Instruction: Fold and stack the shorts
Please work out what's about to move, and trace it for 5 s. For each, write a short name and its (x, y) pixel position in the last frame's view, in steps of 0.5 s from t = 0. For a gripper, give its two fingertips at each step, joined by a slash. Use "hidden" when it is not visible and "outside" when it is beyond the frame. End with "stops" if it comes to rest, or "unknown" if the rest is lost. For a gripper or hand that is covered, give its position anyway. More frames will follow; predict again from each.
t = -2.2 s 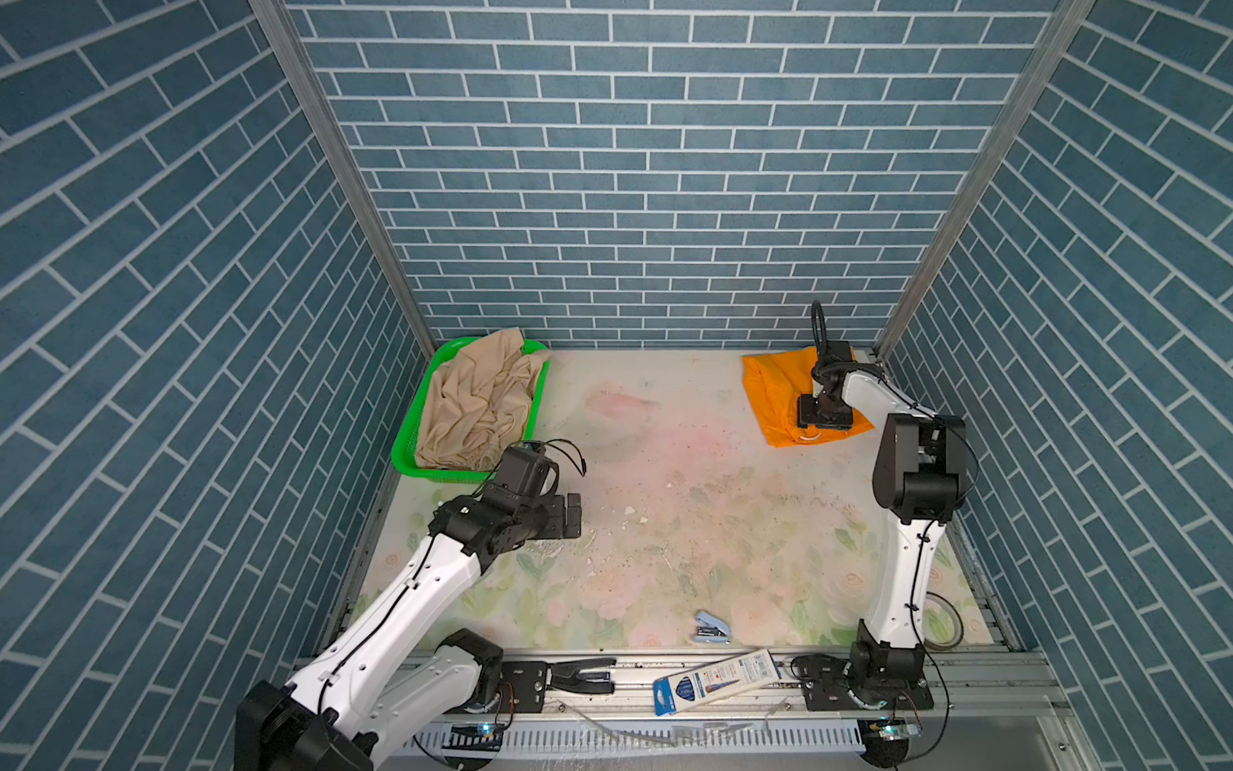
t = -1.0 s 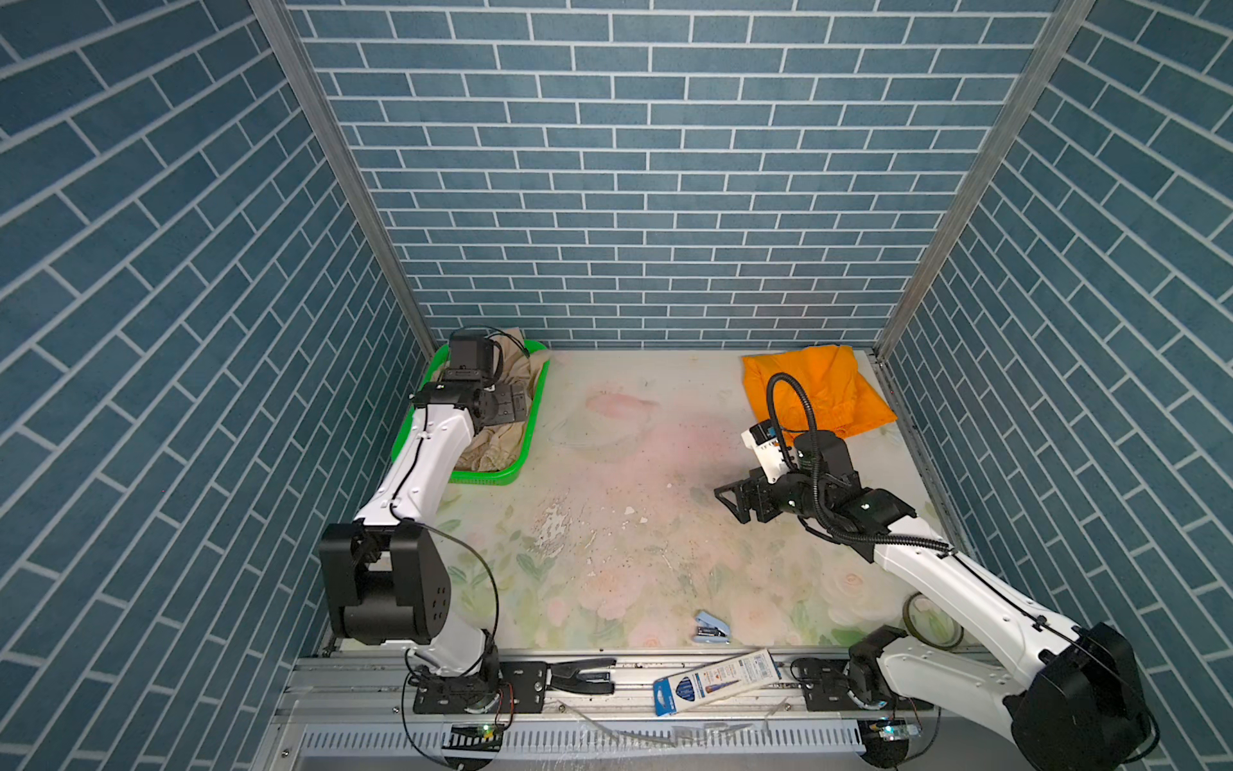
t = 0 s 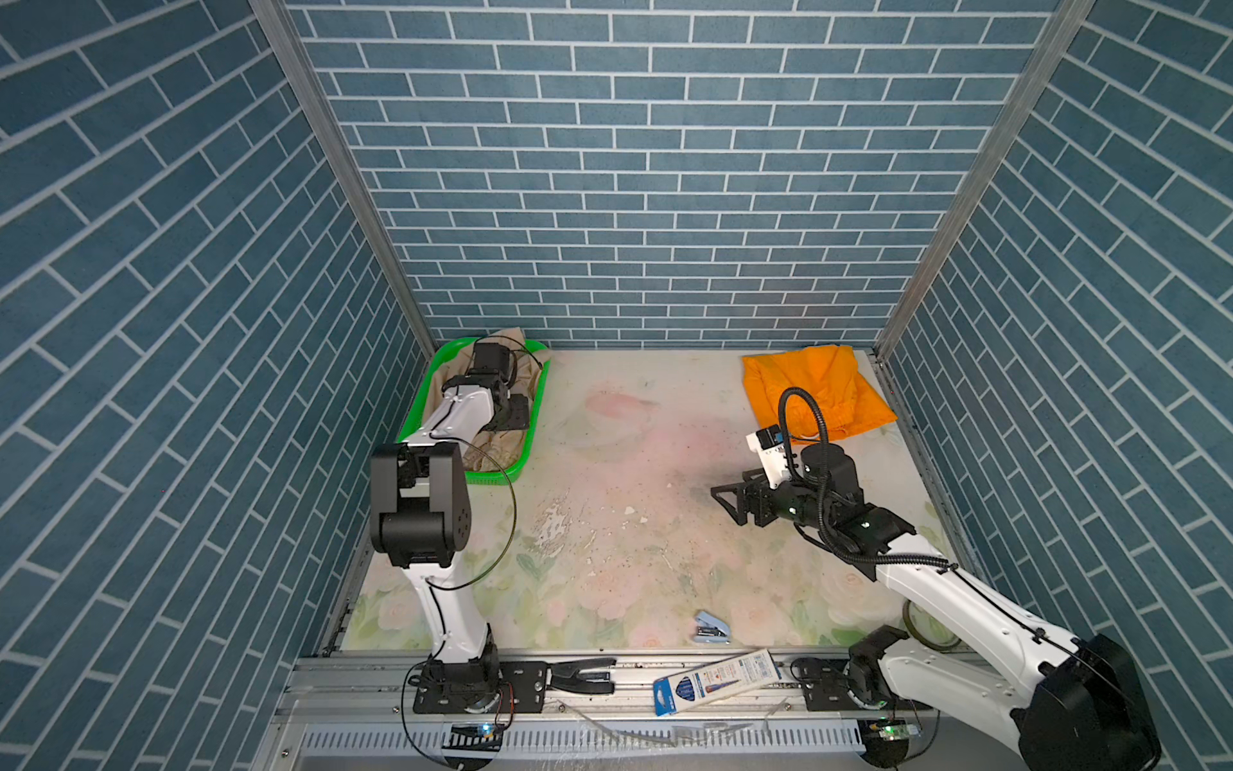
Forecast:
beige drawstring shorts: (478, 403) (480, 402) (489, 395) (522, 379) (609, 442) (613, 453) (605, 452) (597, 445) stops
robot's left gripper: (486, 422)/(520, 419) (495, 420)/(497, 419) (479, 364)/(481, 364) (539, 287)/(541, 287) (654, 375)/(656, 376) (636, 379)/(680, 395) (569, 480)/(617, 497) (597, 509)/(639, 533) (593, 519)/(628, 542) (601, 510)/(622, 525) (607, 505)/(608, 506)
robot's right gripper: (713, 490)/(742, 476) (711, 496)/(739, 485) (705, 494)/(732, 484) (698, 480)/(724, 470) (711, 478)/(741, 468) (708, 514)/(737, 496) (703, 515)/(734, 500) (698, 497)/(721, 493) (702, 496)/(703, 496) stops

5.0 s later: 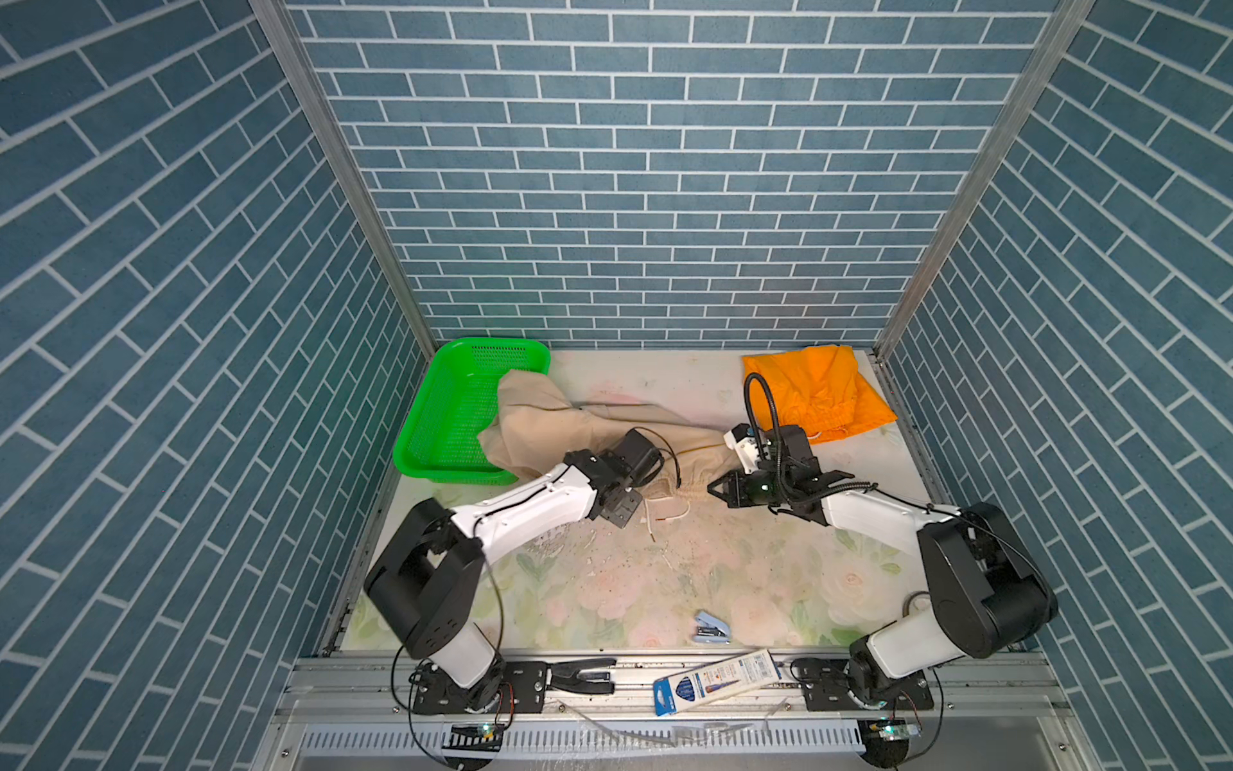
beige drawstring shorts: (597, 443) (631, 430) (672, 414) (695, 423) (700, 460) (696, 488) (684, 469) stops
robot's left gripper: (608, 499)/(610, 501) (620, 422)/(622, 424) (621, 390)/(624, 392) (615, 390)/(616, 392) (600, 385)/(602, 388) (607, 358)/(609, 358) (601, 363)/(603, 364) (573, 351)/(614, 362) (566, 352)/(610, 362) (578, 361)/(619, 371) (604, 371)/(634, 380)
robot's right gripper: (710, 488)/(711, 488) (750, 419)/(752, 419) (782, 370)/(783, 370) (805, 346)/(806, 346) (830, 347)/(831, 347) (755, 355)/(756, 355) (720, 348)/(724, 350) (713, 354)/(732, 358) (699, 522)/(731, 513) (689, 553)/(724, 543) (706, 544)/(707, 544)

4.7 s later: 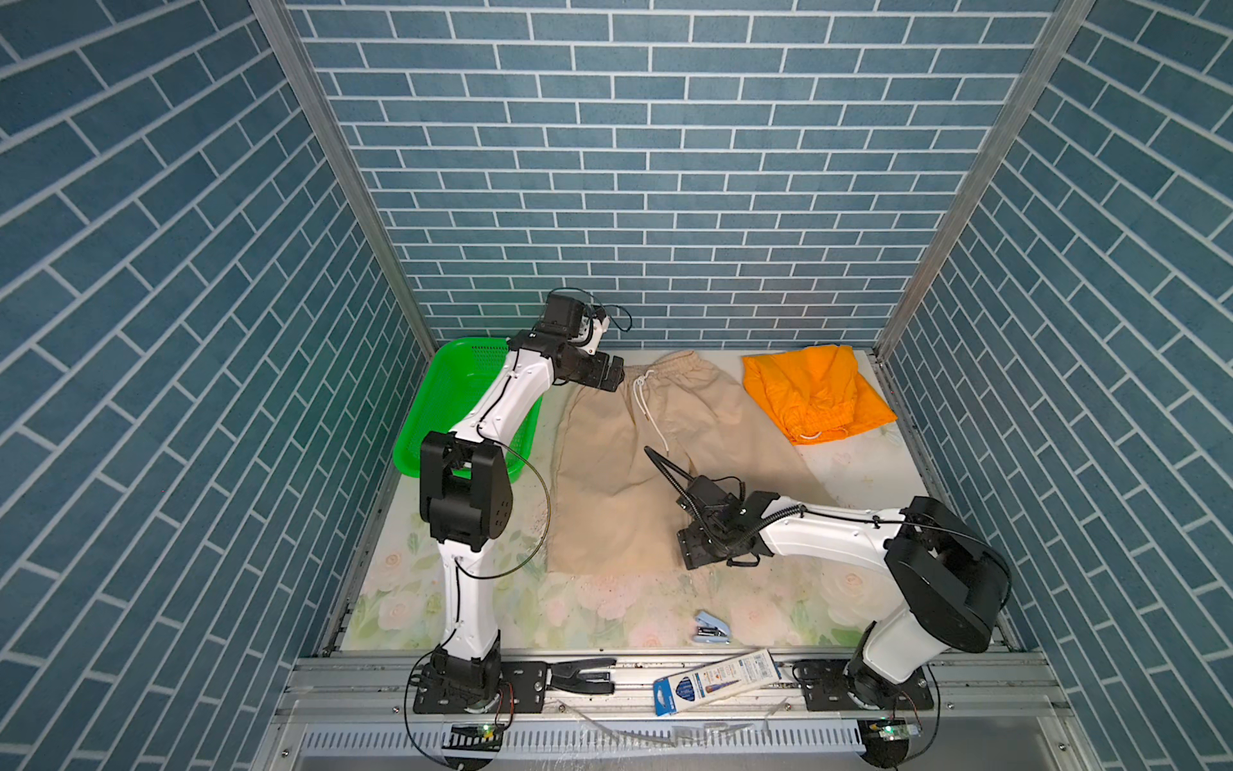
beige drawstring shorts: (680, 476) (680, 477) (680, 478) (679, 479) (674, 482) (672, 484) (672, 484) (672, 483) (672, 482) (657, 484) (650, 484)
robot's left gripper: (582, 367)/(622, 376) (619, 379)/(648, 388) (631, 377)/(661, 387) (624, 393)/(655, 401) (598, 407)/(616, 407) (586, 411)/(606, 410) (588, 403)/(610, 403) (589, 395)/(621, 397) (601, 405)/(617, 406) (576, 428)/(579, 428) (558, 447)/(561, 446)
robot's right gripper: (685, 553)/(717, 544) (710, 547)/(711, 547) (695, 557)/(724, 552) (693, 555)/(714, 550) (738, 552)/(739, 552) (680, 562)/(705, 556) (673, 558)/(701, 552) (674, 566)/(703, 557) (712, 556)/(717, 554) (735, 540)/(742, 538) (738, 498)/(745, 496)

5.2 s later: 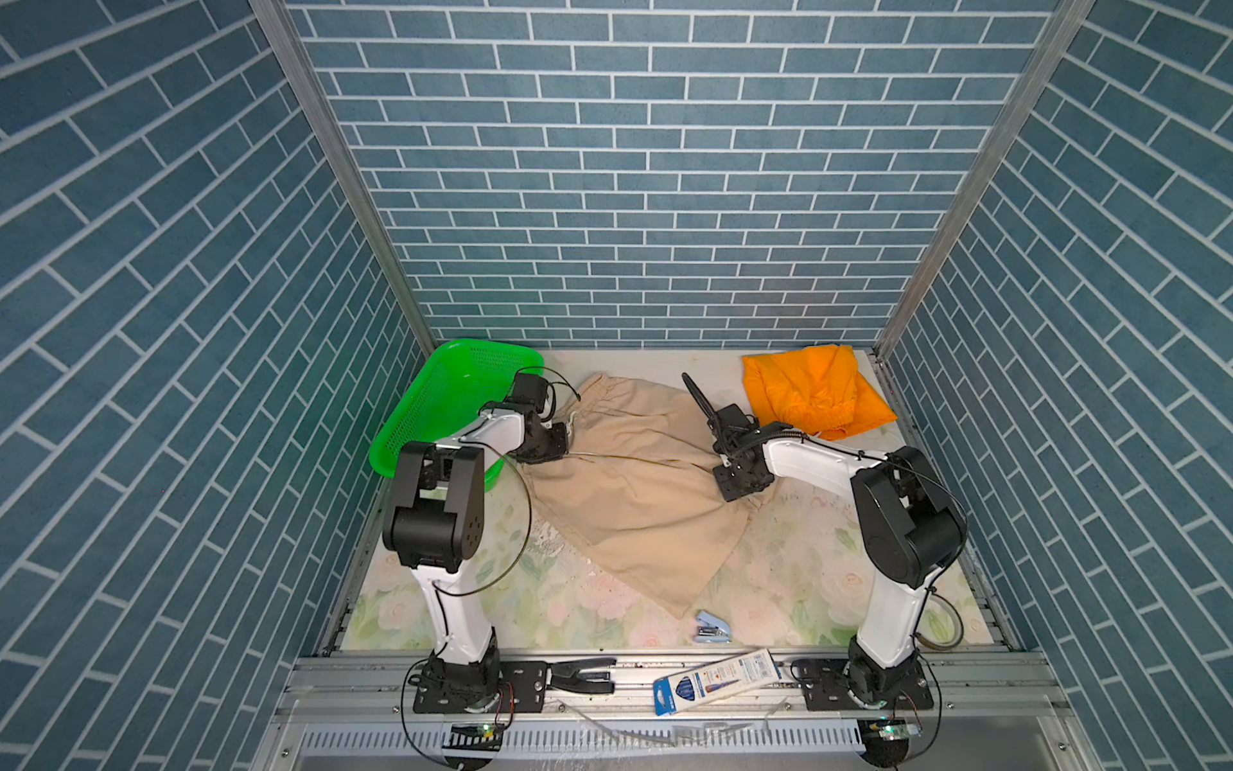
robot's left gripper: (554, 454)/(563, 452) (552, 403)/(592, 402) (577, 385)/(613, 392) (588, 396)/(592, 397) (565, 414)/(566, 414) (550, 434)/(558, 433) (515, 430)/(562, 422) (486, 507)/(534, 488) (486, 532)/(530, 509) (500, 519)/(529, 504) (505, 524)/(531, 513)
robot's right gripper: (726, 491)/(746, 483) (751, 474)/(781, 471) (733, 526)/(764, 526) (739, 502)/(764, 505) (742, 463)/(743, 463) (725, 428)/(738, 425) (749, 469)/(773, 468) (743, 565)/(767, 564) (746, 570)/(752, 570) (760, 566)/(761, 566) (762, 559)/(762, 559)

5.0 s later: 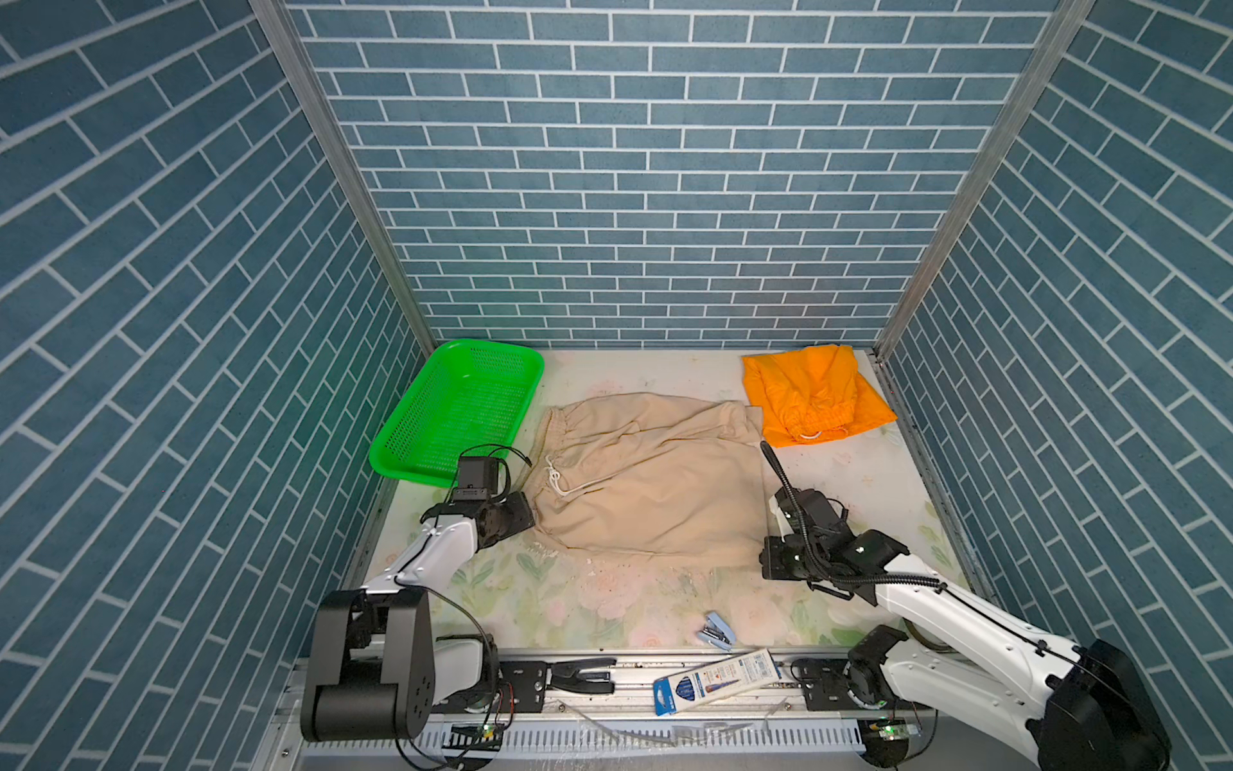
robot's left gripper: (505, 524)/(531, 513) (502, 510)/(530, 500) (529, 521)/(545, 517) (546, 510)/(547, 509) (533, 518)/(535, 518) (528, 528)/(529, 527) (521, 515)/(523, 514) (526, 505)/(527, 504) (509, 503)/(533, 494) (481, 459)/(529, 443) (504, 519)/(549, 497)
robot's right gripper: (762, 559)/(762, 559) (770, 560)/(771, 560) (781, 556)/(783, 557) (795, 534)/(796, 534) (835, 491)/(836, 491) (835, 458)/(836, 458) (775, 400)/(776, 399) (749, 402)/(750, 402) (729, 397)/(739, 396) (731, 398)/(753, 396) (752, 460)/(783, 460)

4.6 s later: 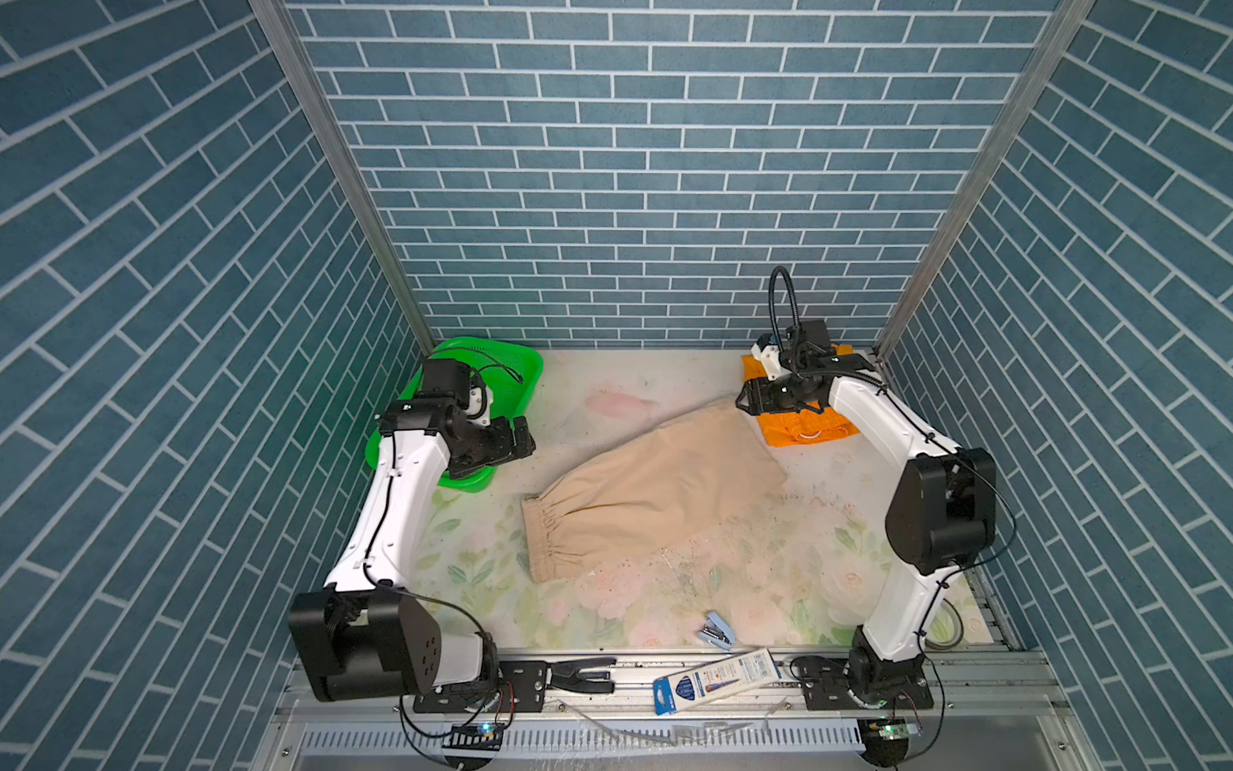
robot's left gripper: (486, 463)/(535, 447) (506, 520)/(550, 497) (514, 512)/(551, 491) (525, 509)/(542, 500) (508, 521)/(550, 497) (527, 540)/(563, 512) (526, 533)/(560, 509) (521, 531)/(558, 508) (504, 493)/(547, 471) (553, 504)/(590, 488) (539, 520)/(579, 504)
robot's right gripper: (739, 404)/(763, 402) (751, 462)/(781, 462) (769, 475)/(772, 476) (785, 495)/(802, 499) (758, 439)/(784, 445) (741, 445)/(764, 452) (740, 448)/(740, 448) (757, 418)/(762, 419) (754, 424)/(777, 429) (749, 491)/(774, 496) (748, 496)/(773, 502)

